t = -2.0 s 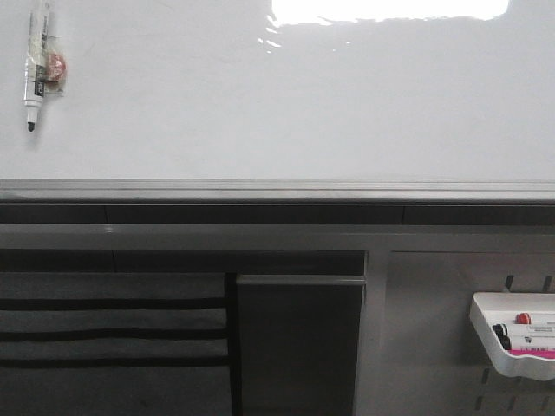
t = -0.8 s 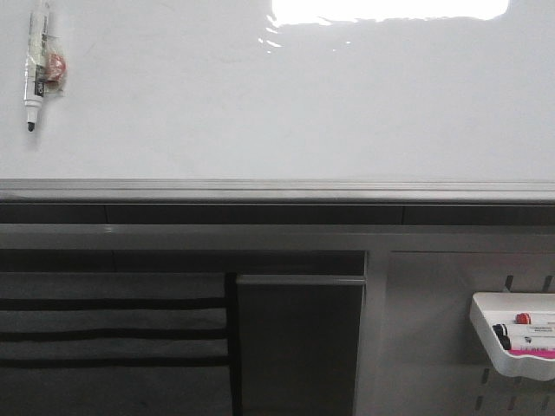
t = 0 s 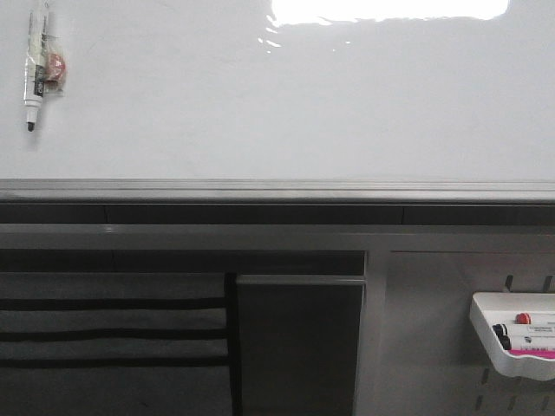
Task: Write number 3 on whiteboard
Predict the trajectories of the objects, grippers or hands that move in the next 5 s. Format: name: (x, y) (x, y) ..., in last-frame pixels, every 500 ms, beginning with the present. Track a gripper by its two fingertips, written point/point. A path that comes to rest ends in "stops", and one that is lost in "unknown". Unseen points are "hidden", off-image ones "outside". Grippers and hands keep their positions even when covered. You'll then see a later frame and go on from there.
black-tipped white marker with taped red magnet: (38, 62) (38, 62) (38, 62) (38, 62) (38, 62) (38, 62) (39, 62) (25, 42) (23, 13) (76, 12) (80, 14)
left gripper: outside outside outside outside outside (32, 94)/(13, 49) (63, 95)/(67, 65) (57, 94)/(70, 66) outside (52, 76)/(48, 39) (50, 83)/(48, 43)

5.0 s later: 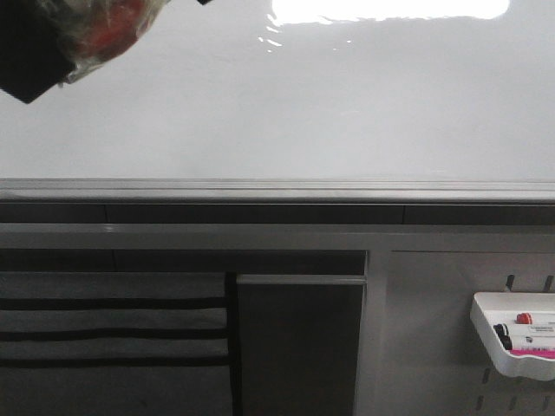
black-tipped white marker with taped red magnet: (80, 14) (80, 16) (80, 16) (83, 17) (101, 22) (302, 10) (410, 4) (373, 8) (346, 18) (358, 49) (348, 88)
left gripper: (50, 83)/(48, 43) (49, 85)/(47, 45) (47, 87)/(45, 47) (44, 87)/(48, 49) (30, 87)/(63, 62) outside outside outside outside outside outside
right gripper: outside outside outside outside (173, 7)/(196, 9) outside outside outside (372, 9)/(382, 12) (361, 42)/(382, 46) (350, 82)/(372, 85)

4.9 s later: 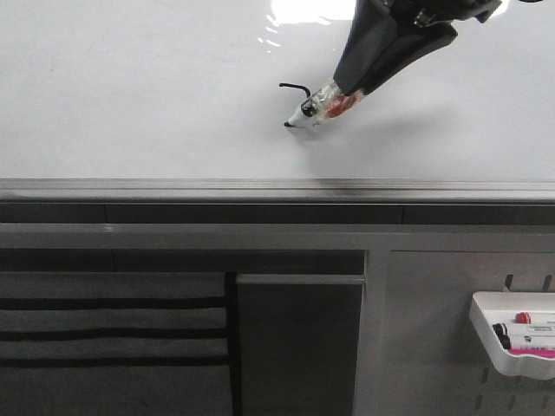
black-tipped white marker with taped red magnet: (342, 93) (375, 68) (409, 43) (389, 16) (323, 2) (290, 1) (290, 2) (290, 1) (290, 1) (290, 1) (276, 0)
left gripper: outside outside outside outside (213, 43)/(208, 13) (228, 37)/(220, 10) (239, 32)/(228, 8) (240, 30)/(229, 6) (241, 29)/(230, 5) (241, 29)/(230, 5) (231, 16)/(220, 0)
right gripper: (340, 87)/(362, 90) (389, 64)/(410, 66) (439, 40)/(457, 42) (437, 14)/(451, 16) outside outside outside outside outside outside outside

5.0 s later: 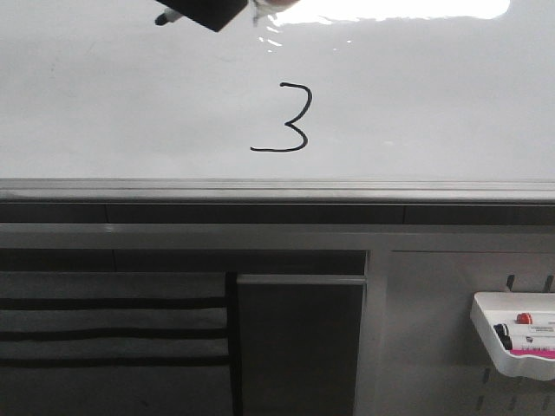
black-tipped white marker with taped red magnet: (276, 0) (134, 34) (47, 60) (44, 69) stops
left gripper: (231, 16)/(220, 0) (116, 62)/(115, 26) (48, 96)/(52, 49) (54, 104)/(49, 57) outside outside outside outside outside outside outside

